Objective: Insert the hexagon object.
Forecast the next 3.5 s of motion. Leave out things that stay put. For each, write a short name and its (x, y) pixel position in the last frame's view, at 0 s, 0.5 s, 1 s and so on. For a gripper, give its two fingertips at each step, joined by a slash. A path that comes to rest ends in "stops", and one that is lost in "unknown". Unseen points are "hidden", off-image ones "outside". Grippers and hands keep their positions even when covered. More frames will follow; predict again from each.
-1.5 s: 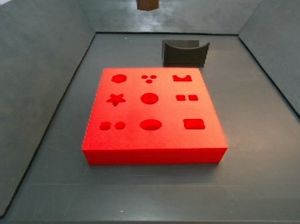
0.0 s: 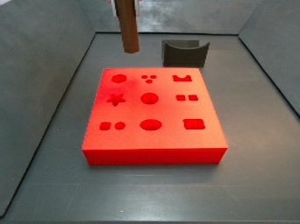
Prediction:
brown hexagonal peg: (128, 23) (125, 34) (117, 48) (115, 56) (115, 56) (115, 58) (120, 60) (122, 68)
robot gripper: (116, 17)/(138, 16) (114, 29)/(135, 29) (107, 43)/(127, 43) (105, 51)/(123, 51) (105, 52)/(124, 51) (105, 54)/(124, 55) (110, 56)/(129, 57) (112, 64)/(131, 63)

